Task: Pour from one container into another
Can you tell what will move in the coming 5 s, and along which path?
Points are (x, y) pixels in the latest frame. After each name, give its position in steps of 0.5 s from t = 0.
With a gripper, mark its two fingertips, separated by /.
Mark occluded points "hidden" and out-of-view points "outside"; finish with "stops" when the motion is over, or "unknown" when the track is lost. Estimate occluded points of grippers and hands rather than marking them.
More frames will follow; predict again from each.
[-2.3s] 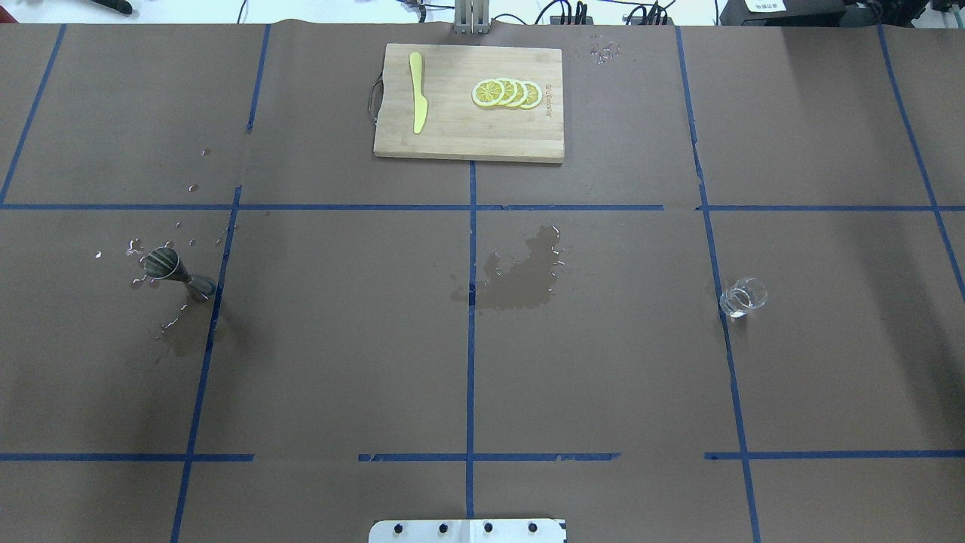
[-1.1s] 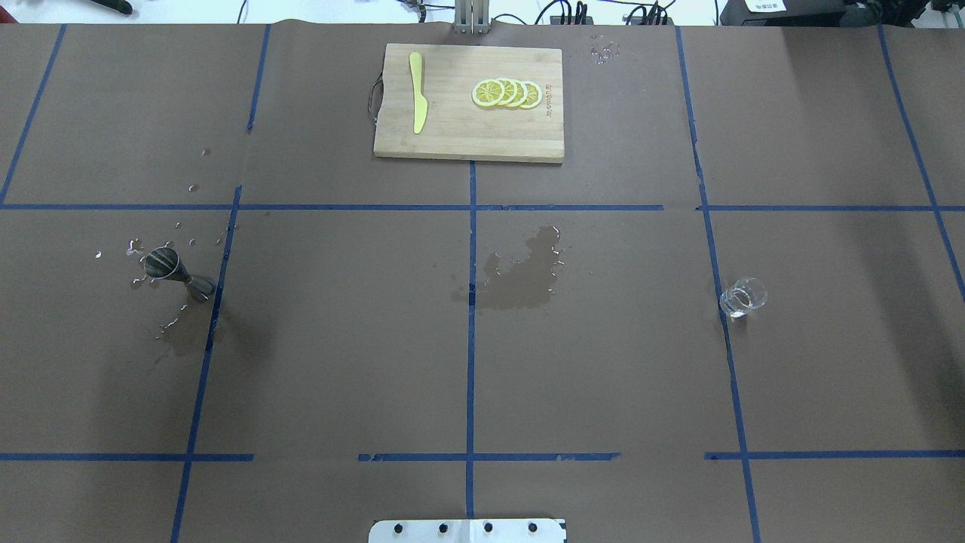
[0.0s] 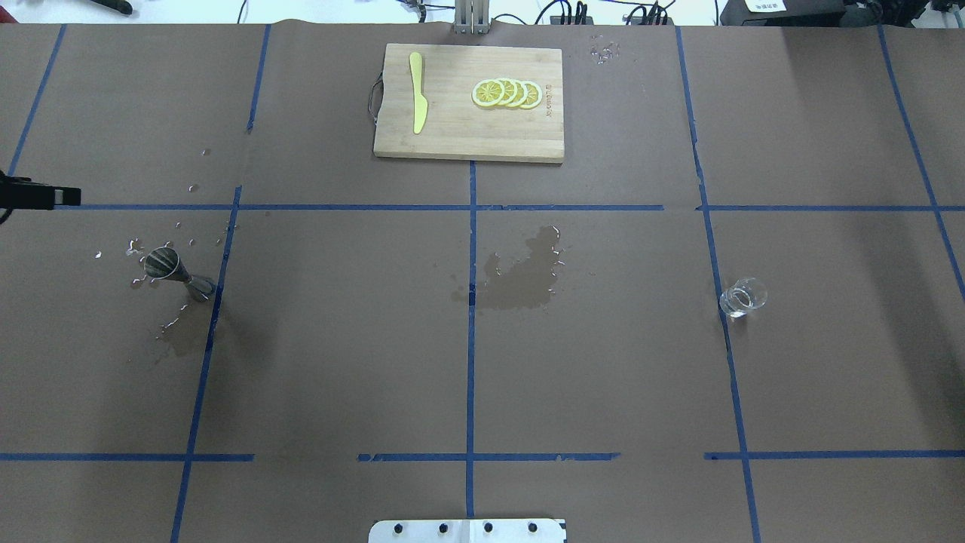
robot's left gripper: (32, 187)/(78, 198) (90, 215)/(143, 222) (113, 252)/(168, 252) (97, 278)/(159, 281) (124, 286)/(185, 290) (146, 292)/(204, 295) (148, 285)/(206, 288) (146, 272)/(203, 273) (158, 267)/(208, 268) (172, 263)/(199, 264) (181, 258)/(194, 259)

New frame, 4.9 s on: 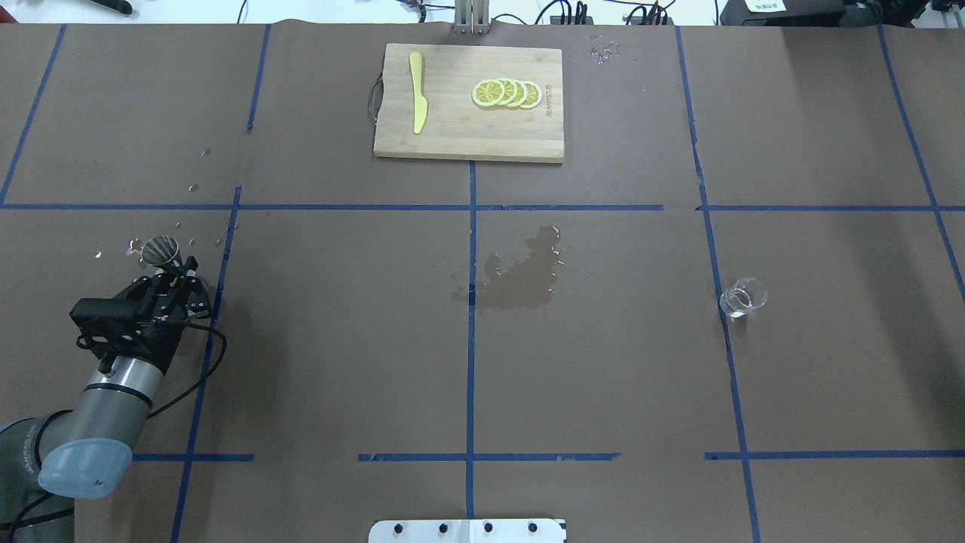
metal jigger: (176, 264) (178, 253) (186, 248) (196, 244) (207, 240) (220, 237) stops
robot's left gripper: (181, 259)/(194, 260) (187, 248)/(200, 248) (197, 239)/(211, 240) (207, 237)/(221, 239) (221, 234)/(234, 236) (233, 233)/(247, 234) stops
robot's right gripper: outside outside outside (876, 247)/(926, 239) (813, 268)/(862, 266) (772, 289)/(827, 288) (746, 327)/(807, 326) (720, 329)/(781, 327) (716, 323)/(776, 322) (714, 308)/(773, 309) (708, 304)/(765, 305)

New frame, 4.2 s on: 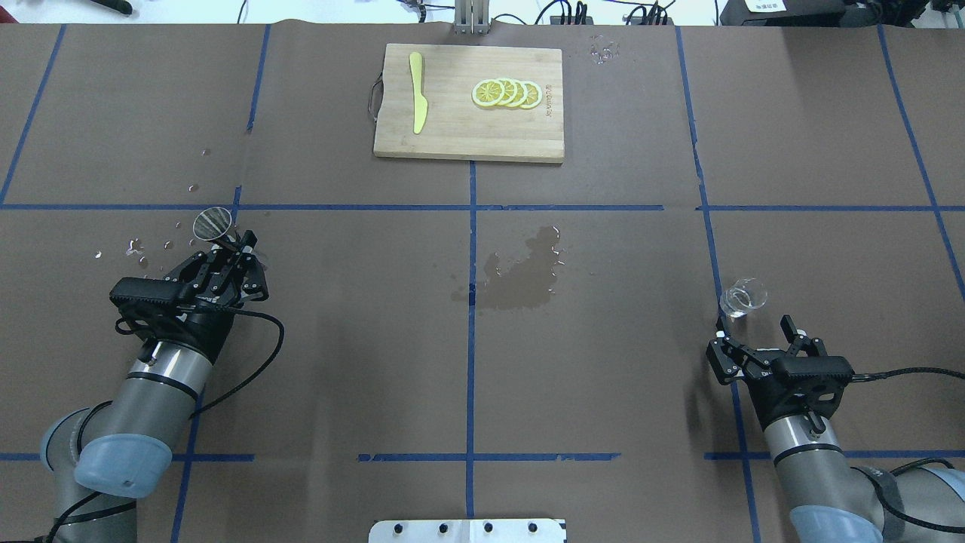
metal jigger: (226, 237) (226, 237) (226, 237) (226, 237) (226, 237) (226, 237) (225, 237) (226, 237) (295, 237) (407, 254) (448, 263)
small clear glass cup: (743, 297) (743, 297) (743, 297) (743, 297) (743, 297) (743, 297) (742, 295) (735, 290) (688, 269) (651, 255) (634, 256)
robot's left gripper: (239, 233)/(252, 234) (239, 233)/(252, 234) (238, 232)/(252, 233) (238, 232)/(251, 233) (238, 233)/(251, 234) (238, 233)/(251, 233) (238, 232)/(251, 233) (240, 232)/(253, 233) (306, 232)/(320, 235) (415, 259)/(427, 265) (459, 268)/(470, 276)
robot's right gripper: (719, 316)/(779, 316) (708, 305)/(766, 306) (710, 303)/(767, 304) (718, 295)/(772, 297) (719, 292)/(771, 294) (720, 291)/(770, 293) (722, 288)/(756, 290) (709, 282)/(740, 282) (660, 260)/(691, 257) (623, 249)/(656, 244) (605, 253)/(640, 246)

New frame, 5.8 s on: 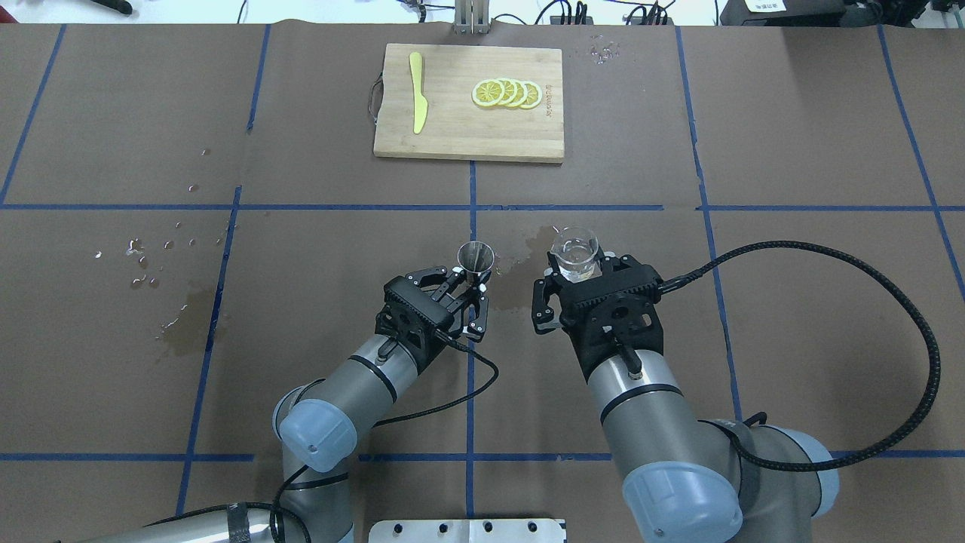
metal jigger: (477, 264) (482, 263) (488, 262) (493, 261) (495, 261) (498, 261) (501, 261) stops
small clear glass cup: (574, 250) (559, 243) (544, 235) (535, 230) stops
robot's left gripper: (479, 265)/(490, 273) (487, 265)/(498, 273) (495, 264)/(505, 272) (497, 265)/(508, 273) (499, 265)/(510, 273) (501, 266)/(512, 274) (503, 267)/(514, 275) stops
robot's right gripper: (549, 250)/(586, 240) (526, 244)/(564, 231) (524, 236)/(560, 221) (523, 234)/(558, 217) (525, 236)/(557, 216) (528, 234)/(558, 213) (532, 233)/(559, 210) (533, 234)/(558, 209) (535, 231)/(556, 204) (540, 230)/(558, 202) (545, 228)/(561, 199)

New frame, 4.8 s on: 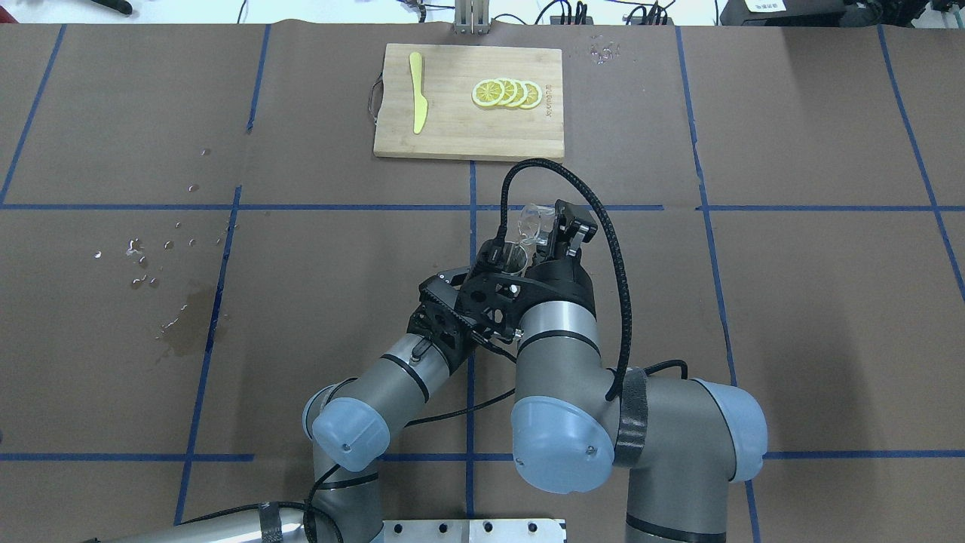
metal jigger: (508, 261) (508, 261) (508, 261) (508, 261) (508, 261) (507, 261) (505, 261) (485, 261) (431, 259) (336, 255) (222, 260)
small clear glass cup: (537, 225) (538, 225) (536, 224) (534, 223) (531, 222) (528, 220) (526, 214) (538, 205) (582, 208) (655, 225) (700, 233)
robot's left gripper: (509, 265)/(520, 273) (509, 265)/(520, 273) (509, 265)/(520, 274) (509, 266)/(520, 274) (509, 265)/(520, 274) (509, 266)/(519, 274) (508, 264)/(519, 273) (492, 263)/(503, 271) (444, 258)/(456, 266) (350, 249)/(362, 257) (232, 247)/(245, 252)
robot's right gripper: (543, 229)/(560, 200) (546, 227)/(561, 197) (546, 226)/(560, 196) (543, 224)/(556, 194) (539, 223)/(551, 192) (537, 221)/(548, 190) (534, 217)/(546, 185) (532, 205)/(557, 178) (563, 209)/(599, 196) (631, 223)/(667, 217) (674, 230)/(709, 227)

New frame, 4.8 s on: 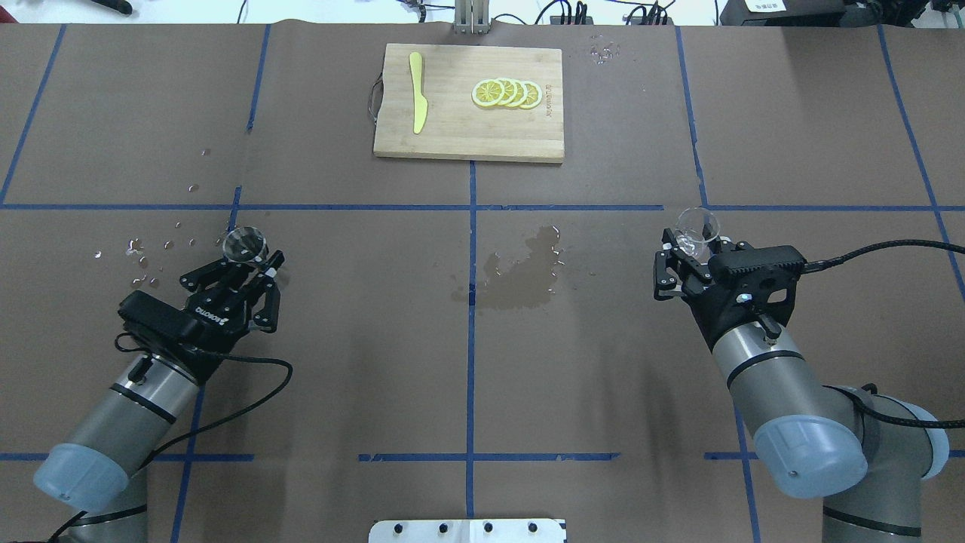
metal jigger: (255, 256) (173, 264) (151, 278) (149, 293) (154, 304) (161, 312) (165, 316) (166, 320) stops
robot's left gripper: (272, 247)/(285, 253) (185, 256)/(198, 260) (163, 272)/(174, 274) (158, 282)/(170, 283) (166, 297)/(178, 299) (173, 302)/(186, 304) (176, 307)/(189, 309) (177, 310)/(189, 312) (174, 310)/(192, 314) (161, 311)/(199, 319) (144, 327)/(194, 343)

